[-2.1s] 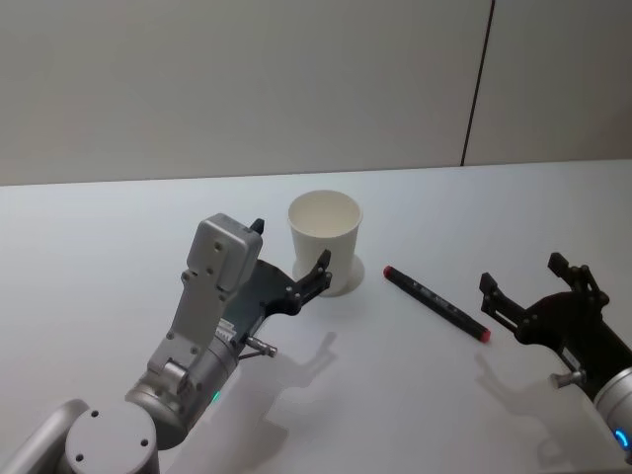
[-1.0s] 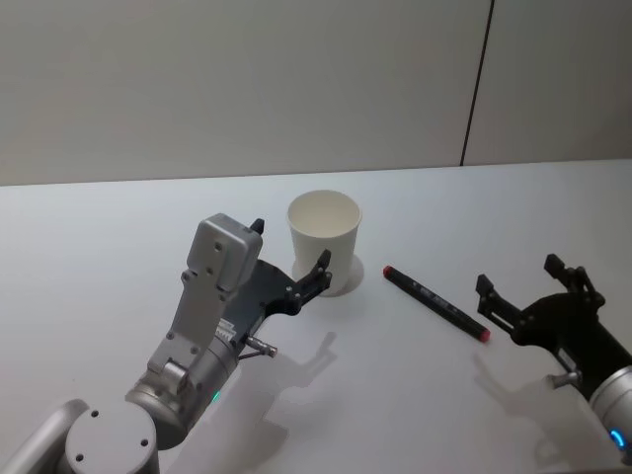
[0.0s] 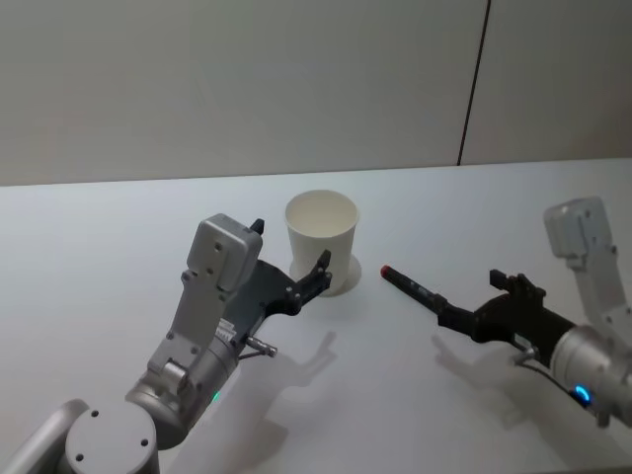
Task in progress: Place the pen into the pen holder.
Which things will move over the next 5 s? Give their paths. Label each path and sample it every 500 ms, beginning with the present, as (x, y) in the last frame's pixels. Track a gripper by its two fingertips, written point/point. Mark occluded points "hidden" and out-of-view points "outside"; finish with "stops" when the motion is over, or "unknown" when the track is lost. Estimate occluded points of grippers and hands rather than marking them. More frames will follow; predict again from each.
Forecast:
black marker with red ends: (436, 304) (436, 304) (436, 304) (436, 304) (436, 304) (430, 305) (424, 306) (422, 291) (426, 253) (431, 215) (422, 174)
robot's right gripper: (437, 304)/(491, 279) (423, 302)/(471, 276) (412, 304)/(457, 278) (410, 307)/(442, 287) (412, 306)/(432, 293) (409, 307)/(425, 297) (406, 308)/(416, 301) (409, 291)/(418, 286) (417, 259)/(426, 252) (426, 221)/(437, 214) (422, 179)/(433, 171)

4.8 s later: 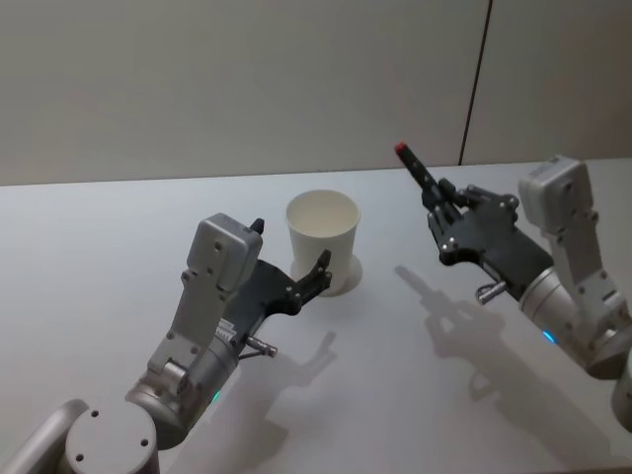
black marker with red ends: (432, 189) (408, 152) (364, 146) (340, 139) (316, 132) (305, 175) (304, 218) (304, 225) stops
robot's right gripper: (428, 197)/(439, 189) (398, 162)/(409, 153) (356, 154)/(366, 146) (326, 142)/(335, 135) (306, 137)/(316, 129) (292, 142)/(308, 129) (276, 152)/(315, 119) (274, 154)/(323, 112) (308, 148)/(362, 110) (391, 159)/(454, 132) (467, 210)/(534, 192)

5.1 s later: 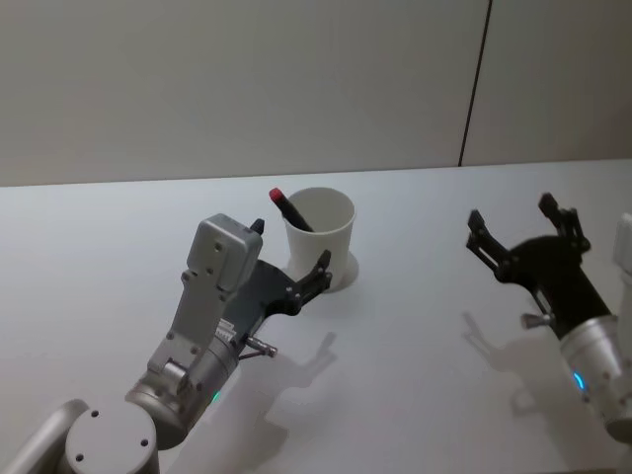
robot's left gripper: (259, 228)/(322, 259) (259, 228)/(322, 259) (237, 236)/(300, 265) (204, 267)/(266, 289) (187, 300)/(249, 317) (185, 320)/(246, 338) (190, 331)/(249, 350) (206, 339)/(242, 351) (210, 343)/(235, 351) (213, 343)/(233, 350) (222, 345)/(232, 349)
robot's right gripper: (474, 219)/(542, 201) (493, 243)/(562, 228) (497, 251)/(567, 236) stops

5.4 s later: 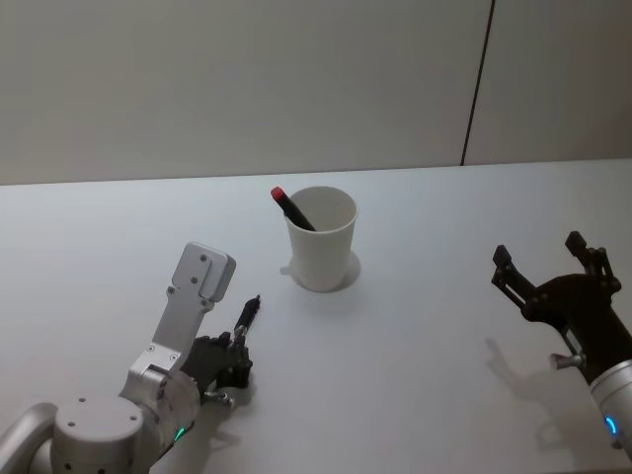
ballpoint pen with black grip: (235, 344) (222, 299) (204, 250) (209, 216) (231, 195) (259, 189) (295, 209) (327, 246) (336, 266) (338, 273) (339, 275)
robot's left gripper: (226, 343)/(235, 346) (215, 304)/(225, 308) (189, 251)/(200, 253) (190, 209)/(201, 213) (215, 193)/(226, 198) (249, 195)/(259, 202) (285, 215)/(293, 225) (315, 248)/(321, 261) (324, 266)/(330, 279) (326, 271)/(332, 285) (327, 273)/(332, 287)
robot's right gripper: (499, 254)/(568, 239) (499, 254)/(568, 239) (499, 254)/(568, 239) (499, 254)/(568, 239) (499, 254)/(568, 239) (499, 254)/(568, 239) (499, 254)/(568, 239) (490, 258)/(558, 240) (460, 270)/(522, 244) (431, 289)/(485, 252) (407, 312)/(450, 262)

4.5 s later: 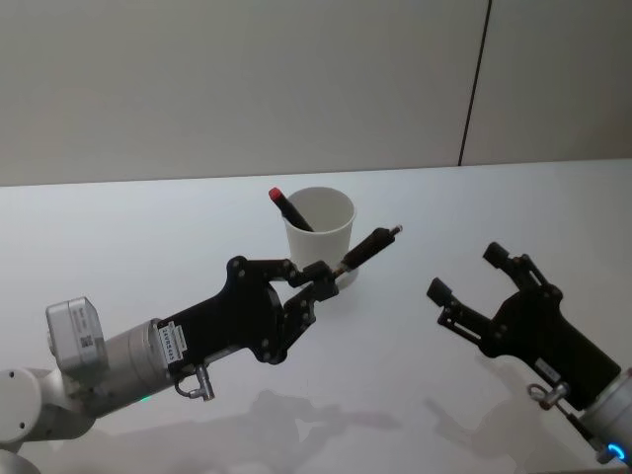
ballpoint pen with black grip: (338, 273) (339, 275) (339, 275) (339, 275) (339, 275) (339, 275) (339, 275) (339, 275) (339, 275) (350, 270) (368, 300)
robot's right gripper: (431, 289)/(485, 252) (407, 312)/(450, 262) (405, 315)/(446, 263) (401, 315)/(440, 262) (387, 308)/(425, 255) (372, 305)/(408, 246) (364, 292)/(399, 231) (354, 278)/(388, 218) (342, 266)/(367, 221) (342, 252)/(351, 236) (343, 248)/(348, 240)

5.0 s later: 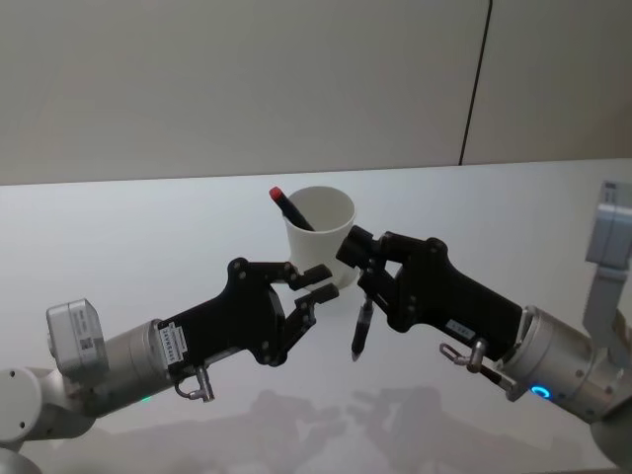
ballpoint pen with black grip: (368, 300) (369, 298) (370, 296) (375, 287) (387, 265) (398, 243) (398, 212) (380, 183) (355, 162) (331, 150) (323, 157)
robot's left gripper: (327, 274)/(332, 287) (327, 274)/(332, 287) (327, 263)/(339, 295) (320, 243)/(348, 315) (317, 238)/(349, 322) stops
robot's right gripper: (343, 248)/(348, 240) (342, 245)/(347, 238) (344, 242)/(350, 234) (347, 240)/(352, 232) (355, 233)/(360, 225) (375, 206)/(382, 198) (377, 166)/(385, 158) (353, 139)/(361, 132) (324, 124)/(333, 117) (298, 115)/(307, 107) (290, 110)/(299, 103)

